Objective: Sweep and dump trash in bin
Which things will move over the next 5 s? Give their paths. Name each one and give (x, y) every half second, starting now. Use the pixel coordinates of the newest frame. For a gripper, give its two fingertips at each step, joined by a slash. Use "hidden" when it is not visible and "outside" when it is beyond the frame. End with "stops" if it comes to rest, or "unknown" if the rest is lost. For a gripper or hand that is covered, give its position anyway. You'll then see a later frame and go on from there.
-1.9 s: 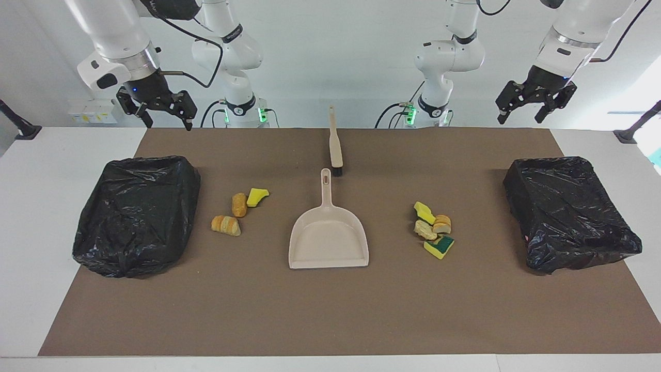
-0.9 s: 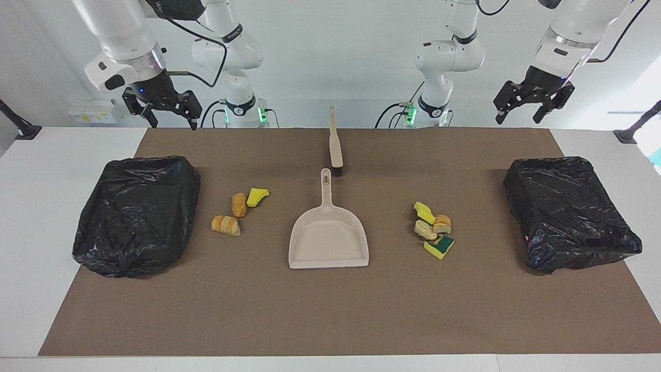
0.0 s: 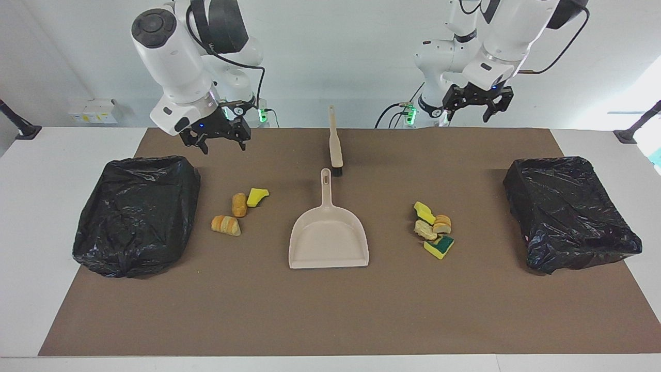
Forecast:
beige dustpan: (328, 231) (328, 231) (328, 231) (328, 231) (328, 231) (329, 230) (319, 228) (315, 224) (320, 216) (319, 209) (329, 208)
beige hand brush: (336, 146) (336, 146) (336, 146) (336, 146) (336, 146) (336, 146) (334, 146) (339, 146) (370, 148) (435, 162) (488, 195)
robot's left gripper: (450, 119)/(483, 120) (399, 115)/(429, 113) (360, 120)/(387, 120) (332, 124)/(356, 125) (325, 119)/(348, 121) (325, 122)/(348, 124) (328, 126)/(344, 127) (336, 126)/(342, 127) (364, 125)/(371, 125) (425, 134)/(433, 134) (479, 171)/(486, 171)
robot's right gripper: (208, 152)/(243, 148) (253, 176)/(286, 173) (282, 188)/(313, 185) (299, 189)/(328, 186) (310, 188)/(336, 186) (319, 187)/(328, 186) (304, 178)/(313, 177) (284, 180)/(293, 177) (274, 183)/(281, 176) (270, 186)/(275, 178) (282, 195)/(285, 187)

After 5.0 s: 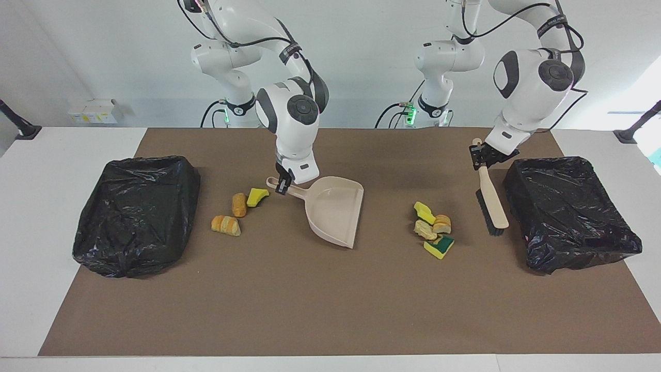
beige dustpan: (329, 208) (323, 207) (322, 204) (327, 201) (333, 200) (334, 199) (331, 199) (320, 197) (321, 197) (330, 197) (330, 198)
beige hand brush: (490, 193) (472, 217) (447, 220) (407, 210) (373, 197) (384, 189) (419, 187) (419, 170) (380, 164) (359, 167) (370, 174)
yellow sponge piece: (424, 213) (424, 213) (417, 210) (387, 199) (371, 184) (371, 180) (371, 181) (362, 180) (360, 180) (346, 180) (349, 186)
pale bread piece: (424, 229) (424, 229) (417, 226) (379, 220) (336, 203) (328, 199) (325, 199) (321, 203) stops
golden croissant: (442, 224) (442, 224) (434, 222) (395, 212) (361, 196) (354, 192) (351, 191) (339, 189) (338, 189) (334, 191) (329, 192)
green and yellow sponge: (439, 246) (439, 246) (430, 245) (390, 234) (355, 219) (350, 212) (346, 210) (337, 209) (337, 209) (342, 211) (342, 213)
robot's left gripper: (477, 168)/(484, 168) (463, 193)/(471, 194) (440, 196)/(447, 196) (403, 187)/(410, 188) (368, 172)/(375, 174) (374, 163)/(381, 164) (411, 164)/(418, 163) (405, 145)/(412, 143) (369, 140)/(375, 139) (354, 145)/(360, 146) (364, 153)/(371, 154)

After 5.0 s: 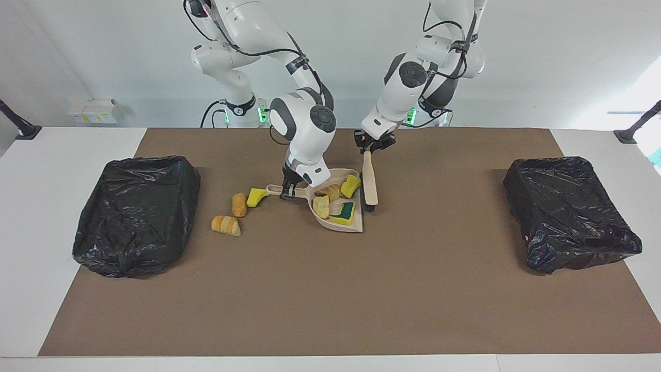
beige dustpan: (330, 198) (320, 195) (303, 190) (263, 182) (204, 180) (147, 178) (118, 171) (98, 170) (83, 170) (123, 178) (152, 187)
beige hand brush: (369, 175) (381, 171) (381, 166) (355, 161) (348, 164) (346, 165) stops
yellow sponge piece: (350, 186) (344, 181) (329, 175) (290, 165) (235, 166) (180, 169) (158, 161) (158, 178) (161, 195) hidden hidden
pale bread piece: (321, 207) (312, 204) (294, 200) (253, 192) (188, 186) (130, 181) (109, 173) (124, 185) (134, 199) hidden hidden
golden croissant: (329, 192) (321, 188) (305, 182) (266, 174) (209, 172) (154, 170) (131, 162) (145, 169) (160, 178) hidden hidden
green and yellow sponge: (343, 213) (335, 210) (318, 205) (276, 198) (210, 198) (149, 198) (127, 189) (148, 177) (169, 168) hidden hidden
robot's left gripper: (362, 153)/(368, 153) (383, 149)/(390, 149) (375, 139)/(382, 139) (345, 137)/(352, 137) (339, 143)/(345, 142) (337, 145)/(347, 145) (332, 145)/(356, 144) (357, 163)/(381, 158) (409, 165)/(434, 161) (456, 153)/(485, 152) (486, 141)/(518, 140)
robot's right gripper: (283, 198)/(284, 190) (275, 200)/(276, 192) (250, 193)/(252, 184) (204, 184)/(207, 175) (142, 169)/(148, 159) (81, 157)/(90, 149) (50, 138)/(58, 130) (30, 148)/(35, 139) (6, 137)/(12, 128) (50, 153)/(57, 145) (104, 155)/(114, 149)

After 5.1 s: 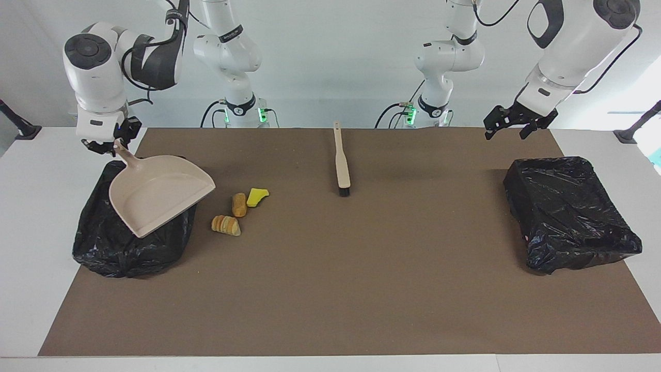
beige dustpan: (157, 189) (188, 199) (233, 209) (286, 223) (323, 248) (343, 258) stops
robot's left gripper: (489, 138)/(521, 137) (492, 135)/(525, 135) (496, 131)/(531, 131) (499, 130)/(533, 130) (499, 126)/(534, 127) (499, 126)/(534, 127) (499, 126)/(534, 127) (499, 126)/(534, 127) (497, 126)/(532, 126) (477, 145)/(513, 147) (408, 183)/(442, 186)
robot's right gripper: (112, 154)/(122, 149) (168, 155)/(179, 153) (233, 162)/(244, 161) (289, 173)/(299, 173) (327, 198)/(336, 198) (343, 210)/(353, 211) (335, 208)/(364, 208) (332, 188)/(361, 187) (319, 155)/(347, 153) (323, 140)/(349, 138) (329, 142)/(350, 140)

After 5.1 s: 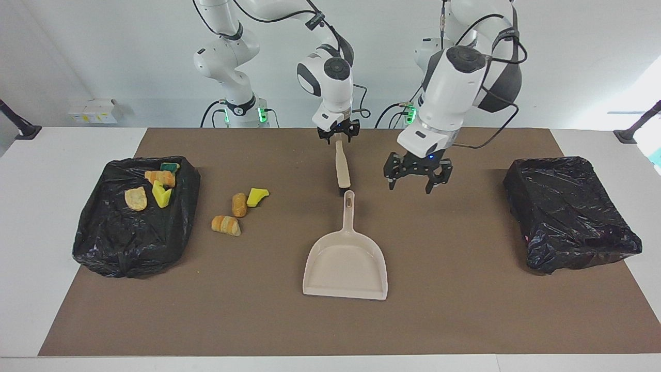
beige dustpan: (346, 259) (346, 259) (346, 259) (346, 259) (345, 258) (346, 257) (348, 253) (348, 253) (348, 253) (357, 256) (384, 240)
beige hand brush: (342, 164) (342, 164) (327, 162) (290, 163) (246, 179) (211, 192) (213, 196) (226, 197) (248, 191) (242, 186) (241, 180)
yellow sponge piece: (257, 196) (257, 196) (257, 196) (257, 196) (257, 196) (257, 196) (257, 196) (258, 195) (272, 187) stops
small brown bread roll: (240, 205) (240, 205) (240, 205) (240, 205) (240, 205) (240, 205) (240, 205) (242, 204) (263, 196) stops
striped bread piece: (226, 225) (226, 225) (226, 225) (226, 225) (226, 225) (226, 225) (224, 222) (237, 223) (262, 215) stops
robot's left gripper: (393, 188)/(427, 191) (344, 208)/(374, 212) (332, 208)/(360, 213) (334, 207)/(359, 211) (347, 209)/(354, 210) (352, 208)/(355, 208) (352, 203)/(364, 204) (348, 205)/(376, 208) (353, 207)/(367, 209) (364, 209)/(374, 211) (406, 191)/(416, 196)
robot's right gripper: (329, 143)/(349, 141) (335, 143)/(344, 142) (324, 138)/(331, 137) (292, 137)/(299, 138) (247, 153)/(255, 154) (214, 165)/(222, 166) (216, 170)/(223, 171) (228, 171)/(235, 171) (244, 166)/(251, 165) (238, 160)/(245, 159) (237, 154)/(244, 154)

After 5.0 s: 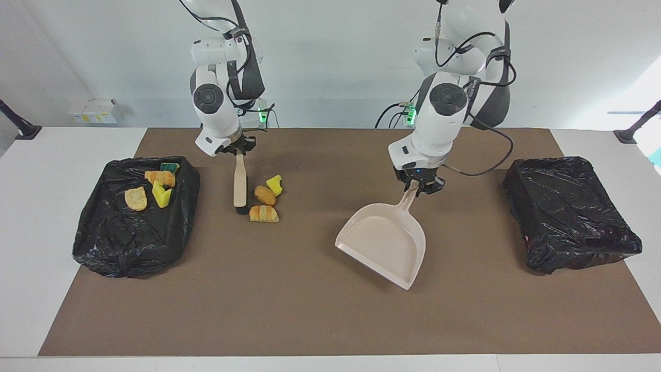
beige dustpan: (385, 239) (408, 198) (392, 192) (380, 192) (377, 196) (376, 197) (375, 202) stops
beige hand brush: (241, 180) (247, 179) (262, 180) (281, 182) (318, 186) (354, 178) (316, 178) (284, 196) (298, 205) (334, 196) (348, 188)
yellow sponge piece: (274, 185) (274, 185) (280, 185) (297, 187) (334, 188) (375, 185) stops
small brown bread roll: (265, 195) (265, 195) (276, 198) (294, 204) (331, 205) (370, 202) (372, 208) (373, 211) (373, 211) (377, 210) (384, 209)
striped bread piece: (264, 214) (264, 214) (270, 217) (283, 225) (296, 229) (296, 229) (296, 229) (297, 229) (316, 224) (354, 212) (370, 205)
robot's left gripper: (409, 190)/(419, 195) (452, 168)/(458, 175) (438, 170)/(442, 178) (420, 171)/(424, 179) (417, 174)/(421, 182) (416, 175)/(421, 182) stops
robot's right gripper: (237, 154)/(244, 153) (249, 152)/(256, 152) (269, 155)/(276, 156) (285, 159)/(292, 160) (320, 161)/(326, 161) (351, 155)/(358, 154) (314, 151)/(322, 150) (271, 172)/(278, 172) (279, 185)/(286, 183) (320, 176)/(326, 173) (312, 164)/(317, 160)

